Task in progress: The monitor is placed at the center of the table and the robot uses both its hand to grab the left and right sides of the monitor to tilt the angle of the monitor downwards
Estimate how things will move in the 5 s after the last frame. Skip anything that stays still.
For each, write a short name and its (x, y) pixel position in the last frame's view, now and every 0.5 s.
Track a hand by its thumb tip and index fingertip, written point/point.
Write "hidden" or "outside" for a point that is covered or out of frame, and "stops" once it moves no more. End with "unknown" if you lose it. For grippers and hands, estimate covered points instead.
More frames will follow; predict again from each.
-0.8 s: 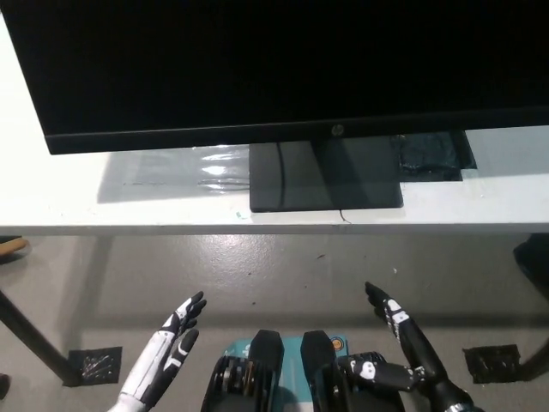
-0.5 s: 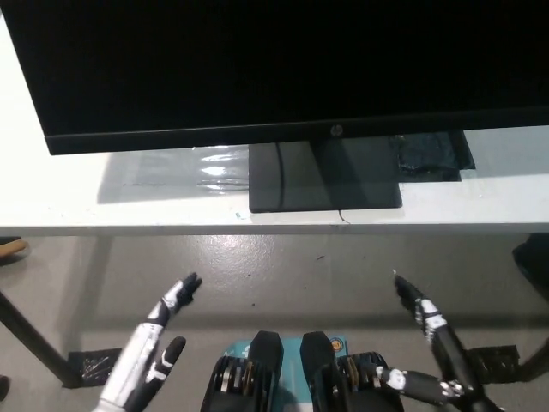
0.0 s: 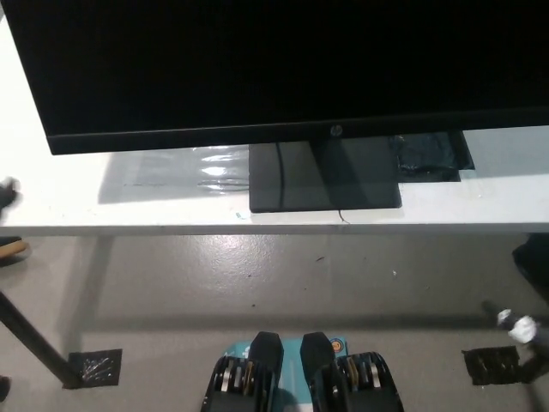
left robot hand: (0, 236)/(12, 180) outside outside outside outside outside outside (13, 94)/(0, 47) (45, 81)/(17, 39) (80, 66)/(47, 30) (88, 60)/(60, 21)

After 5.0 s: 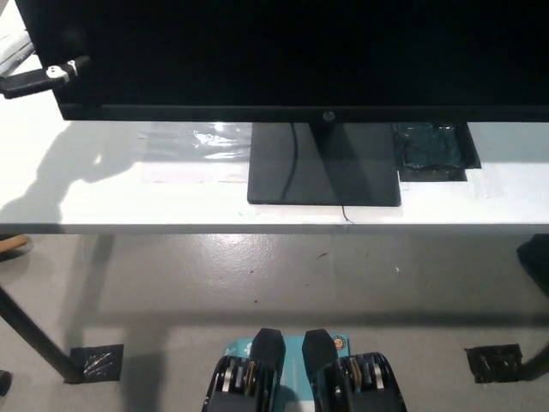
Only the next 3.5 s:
black HP monitor: (309, 70) (302, 68) (297, 66) (301, 67) (307, 68) stops
left robot hand: (88, 60)/(60, 21) (85, 83)/(55, 41) (83, 106)/(51, 60) (79, 145)/(50, 99) (51, 233)/(50, 196) (69, 306)/(91, 248) (152, 338)/(186, 284) (179, 346)/(211, 306)
right robot hand: outside outside (532, 88)/(547, 47) outside outside (501, 326)/(506, 242) (427, 328)/(440, 250) (370, 331)/(389, 266)

